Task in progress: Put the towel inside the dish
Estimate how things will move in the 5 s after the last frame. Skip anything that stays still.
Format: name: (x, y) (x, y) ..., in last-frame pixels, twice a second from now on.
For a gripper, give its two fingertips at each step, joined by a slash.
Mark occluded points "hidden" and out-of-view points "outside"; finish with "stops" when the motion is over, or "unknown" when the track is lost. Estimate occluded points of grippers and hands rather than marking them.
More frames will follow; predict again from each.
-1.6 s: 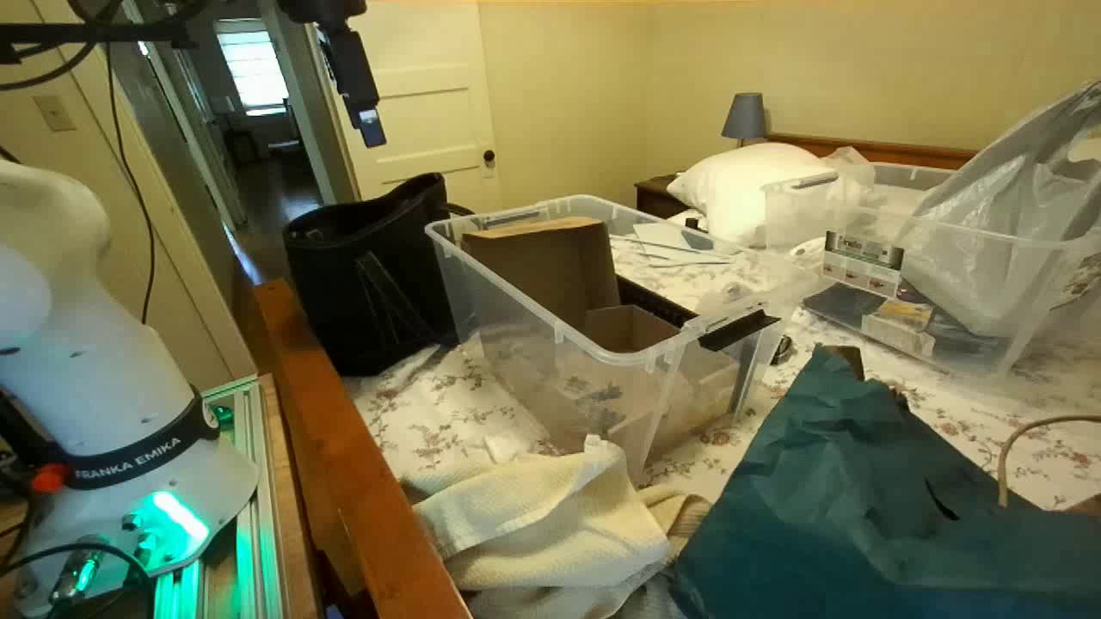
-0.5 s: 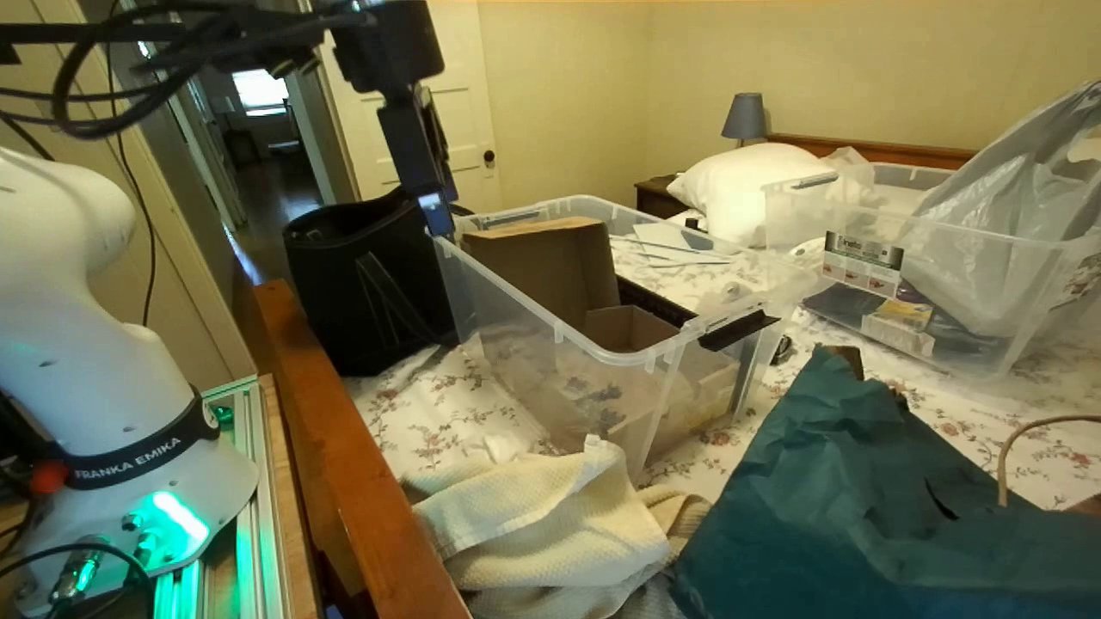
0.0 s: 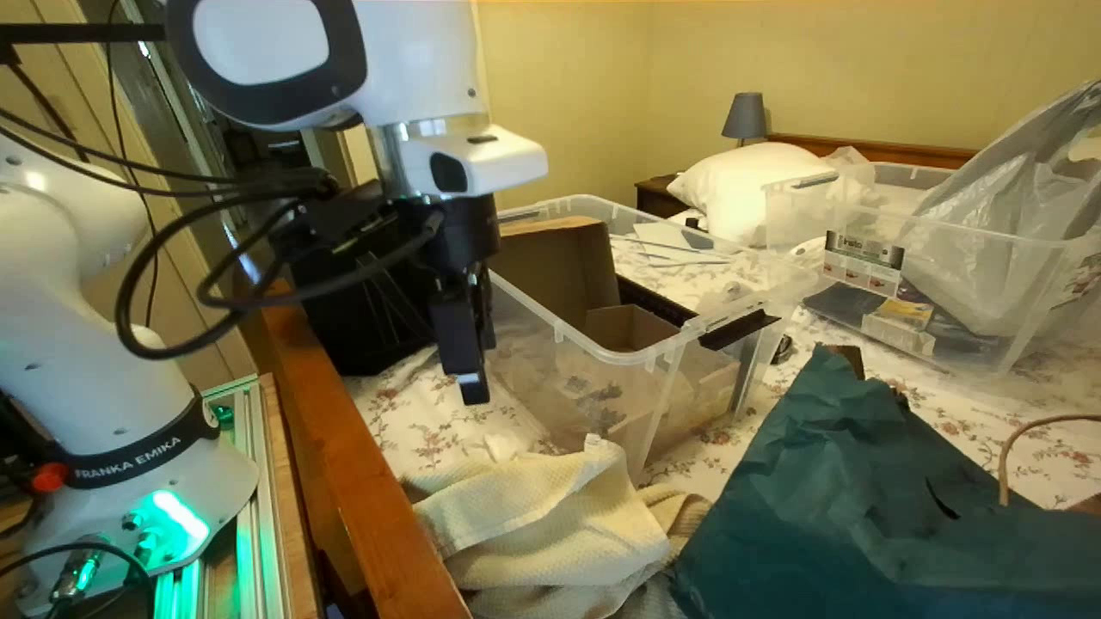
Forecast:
cream towel: (554, 533) (554, 533) (554, 534) (557, 537) (563, 511) (570, 477) (576, 444) (577, 366) (594, 309) (614, 303) (634, 297)
teal paper bag: (886, 512) (886, 512) (886, 512) (886, 512) (886, 512) (886, 512) (886, 512) (890, 512) (896, 511) (916, 501) (935, 491)
gripper: (478, 397)/(486, 349) (483, 450)/(493, 393) (506, 504)/(510, 440) (504, 550)/(504, 492) (517, 552)/(516, 528) (513, 526)/(515, 513) (578, 404)/(577, 392) (593, 295)/(589, 286) (615, 121)/(607, 123) outside outside

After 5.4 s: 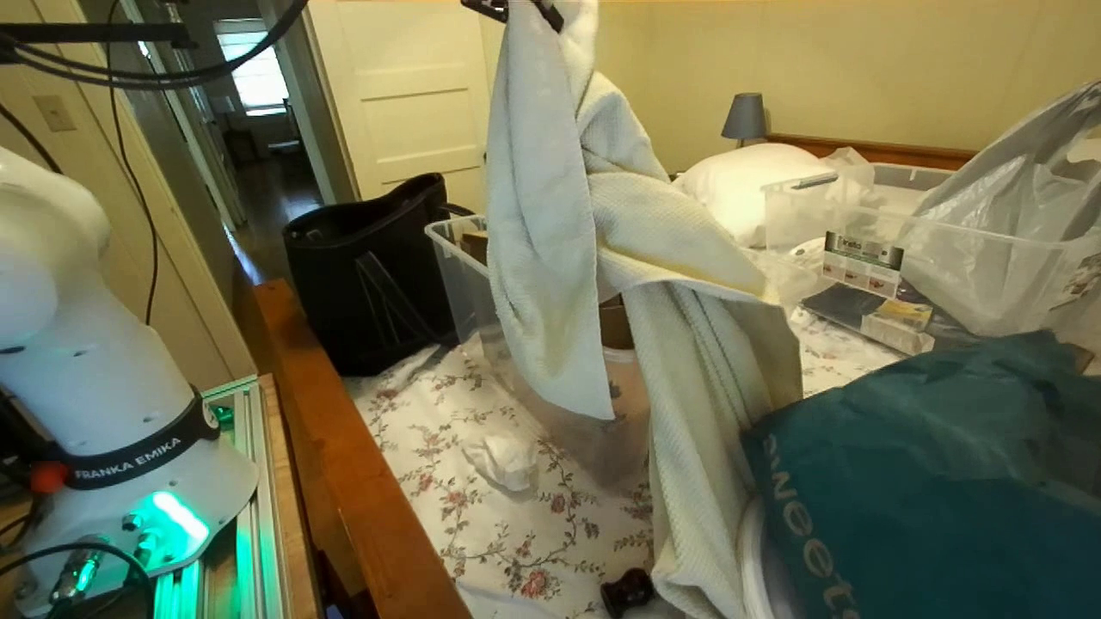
cream towel: (640, 301) (663, 305) (667, 309) (660, 305) (634, 283) (616, 281) (613, 284) (614, 284) (616, 290) (626, 328) (626, 335)
clear plastic bin: (599, 330) (602, 330) (606, 332) (602, 327) (590, 319) (578, 311) stops
teal paper bag: (938, 492) (972, 495) (981, 493) (979, 498) (952, 494) (929, 488) (923, 490) (919, 492) (917, 492) (910, 492) (908, 492)
white round plate: (812, 581) (819, 550) (821, 547) (821, 507) (771, 446) (737, 426) (727, 422) (726, 426) (725, 428) (716, 439) (717, 440)
brown cardboard box: (588, 334) (590, 335) (592, 337) (588, 332) (577, 322) (566, 315) stops
black-handled shaving brush: (642, 585) (642, 585) (642, 585) (641, 581) (636, 573) (630, 566) stops
gripper: (560, 26)/(551, 33) (570, 72)/(562, 77) (580, 77)/(572, 82) (543, 77)/(535, 82) (492, 66)/(485, 70) (483, 94)/(477, 97) (484, 103)/(478, 106) (491, 105)/(485, 107) (493, 102)/(488, 105) (489, 87)/(470, 97) (523, 18)/(480, 40)

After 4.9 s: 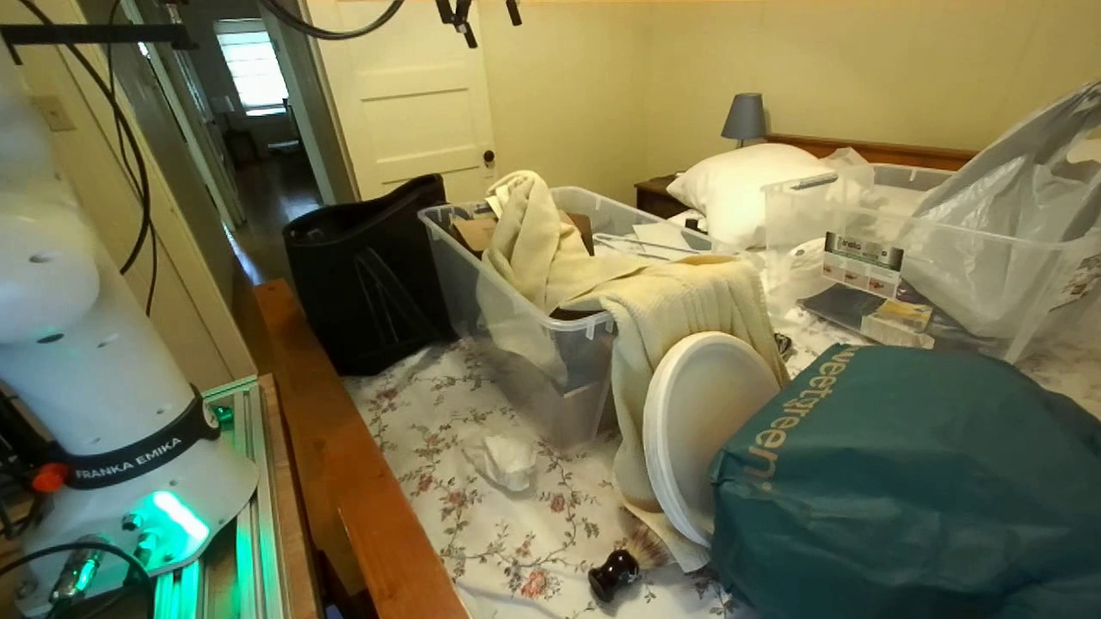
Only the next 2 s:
gripper: (518, 24)/(477, 45) (533, 8)/(483, 33) (588, 1)/(529, 31) (693, 33)/(612, 70) (750, 112)/(660, 142)

